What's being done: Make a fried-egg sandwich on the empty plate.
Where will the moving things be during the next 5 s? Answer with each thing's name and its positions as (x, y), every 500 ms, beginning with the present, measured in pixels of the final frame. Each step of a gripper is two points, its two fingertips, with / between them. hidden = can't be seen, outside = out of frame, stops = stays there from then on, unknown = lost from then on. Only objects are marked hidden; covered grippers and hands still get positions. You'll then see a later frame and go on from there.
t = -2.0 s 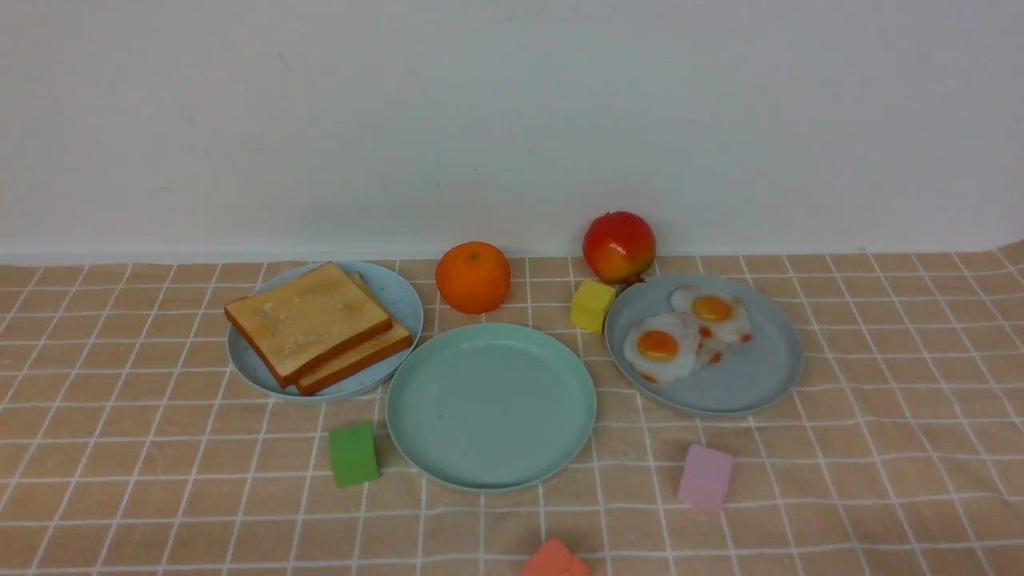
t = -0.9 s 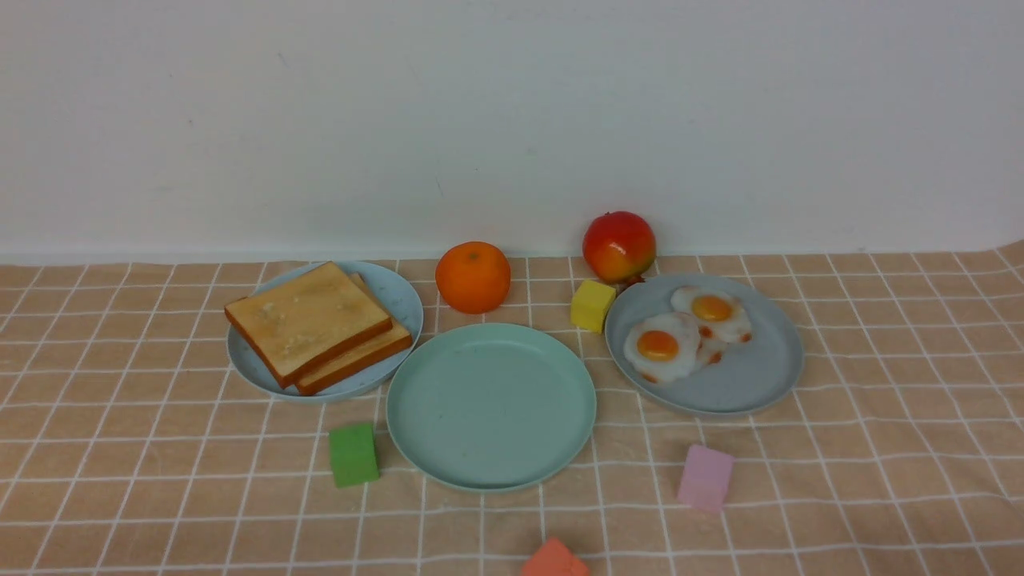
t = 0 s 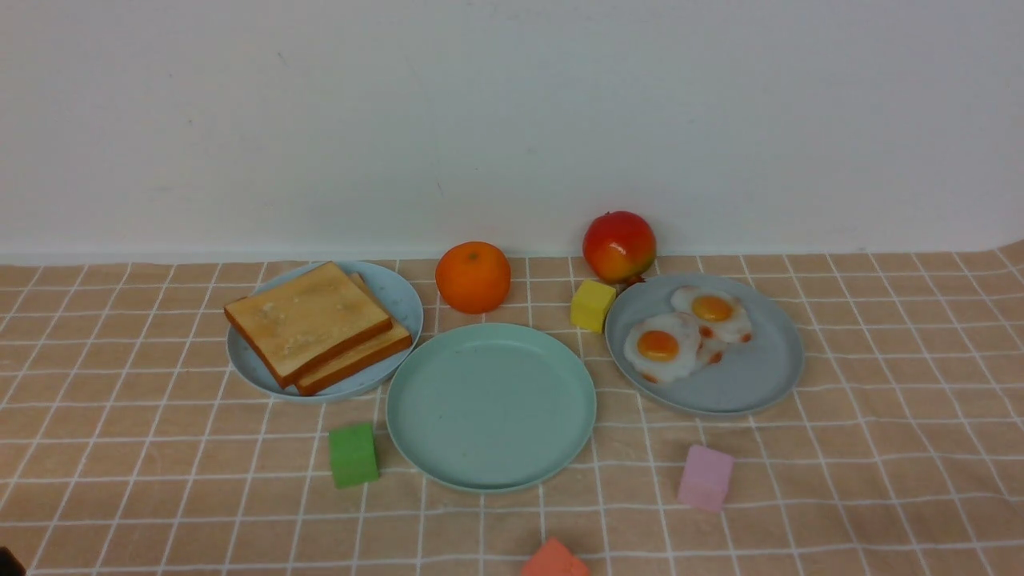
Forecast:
toast slice: (307, 322) (307, 322) (307, 322) (307, 322) (307, 322) (307, 322) (308, 322) (309, 322) (312, 319) (335, 304) (423, 305)
robot's left gripper: outside/(6, 572) outside outside (201, 359)/(229, 337) (233, 350)/(278, 313) (247, 353)/(291, 313) (253, 344)/(289, 307) (251, 350)/(287, 315) (263, 358)/(289, 330) (262, 303)/(273, 291) (388, 316)/(401, 308)
robot's right gripper: outside outside outside (867, 294)/(902, 301) (750, 402)/(780, 393) stops

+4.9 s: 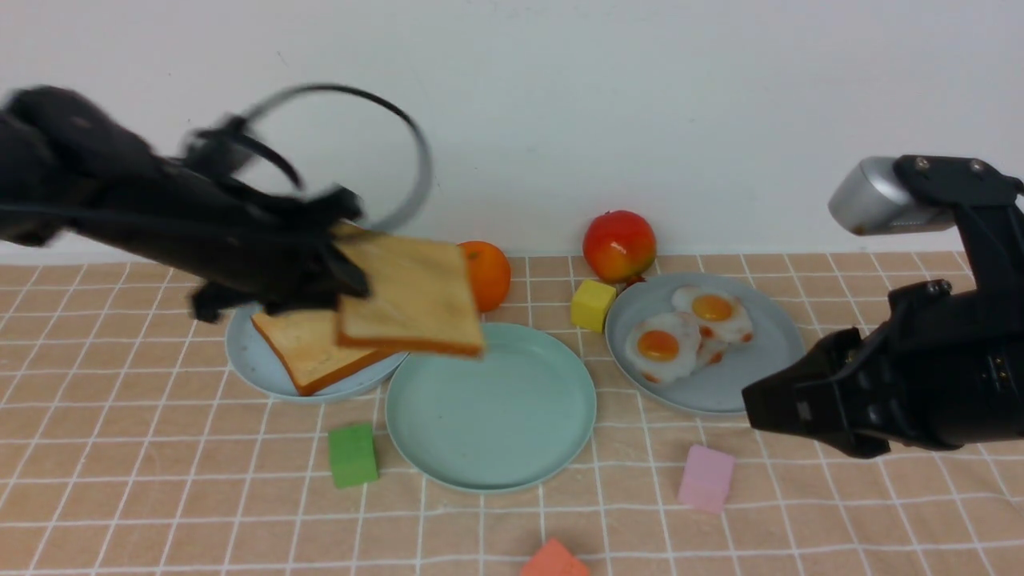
toast slice: (408, 291) (482, 358) (486, 383) (490, 408) stops
fried egg: (661, 347) (661, 347) (661, 347) (661, 347) (661, 347) (661, 347) (659, 347) (658, 347) (644, 346) (629, 312) (500, 381)
fried egg: (712, 312) (712, 312) (712, 312) (712, 312) (712, 312) (712, 312) (711, 311) (710, 310) (691, 304) stops
robot's left gripper: (356, 299)/(369, 290) (432, 353)/(445, 347) (425, 383)/(458, 366) (307, 315)/(369, 279) (229, 349)/(244, 347) (351, 413)/(351, 414) (347, 420)/(348, 421) (345, 420)/(348, 422) (342, 437)/(347, 439) (338, 439)/(344, 442) (323, 439)/(331, 442)
robot's right gripper: (747, 408)/(777, 400) (750, 415)/(780, 406) (749, 406)/(779, 397) (770, 384)/(801, 373) (849, 272)/(883, 275) (781, 245)/(829, 252) (696, 300)/(733, 296) (659, 330)/(697, 339) (673, 342)/(678, 344) (680, 295)/(685, 297) (504, 371)/(509, 372)

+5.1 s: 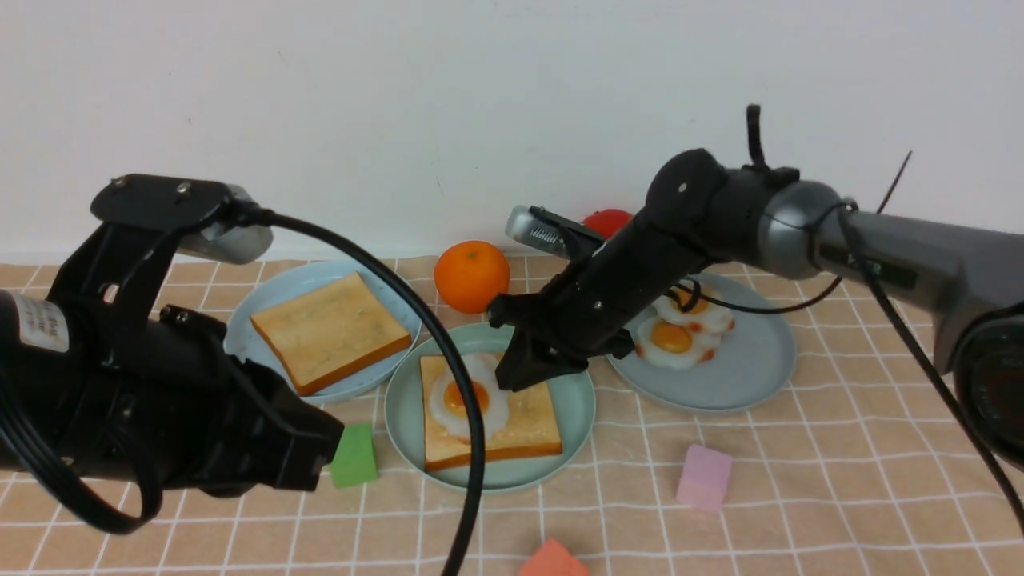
toast slice: (331, 333) (331, 333) (331, 333) (358, 321) (402, 302) (447, 306) (487, 386) stops
robot's left gripper: (323, 438)/(331, 442) (352, 409)/(362, 411) (266, 312)/(283, 299) (275, 356)/(311, 326) (296, 338)/(299, 336) (402, 328)/(405, 327) (432, 389)/(437, 387) (403, 401)/(457, 382) (367, 323)/(401, 314) outside outside
robot's right gripper: (499, 377)/(507, 379) (585, 196)/(626, 192) (684, 196)/(689, 191) (770, 397)/(770, 397) (779, 396)/(780, 395) (773, 362)/(774, 360) (773, 361)/(774, 357) (773, 353)/(776, 347) (840, 368)/(845, 361) outside outside

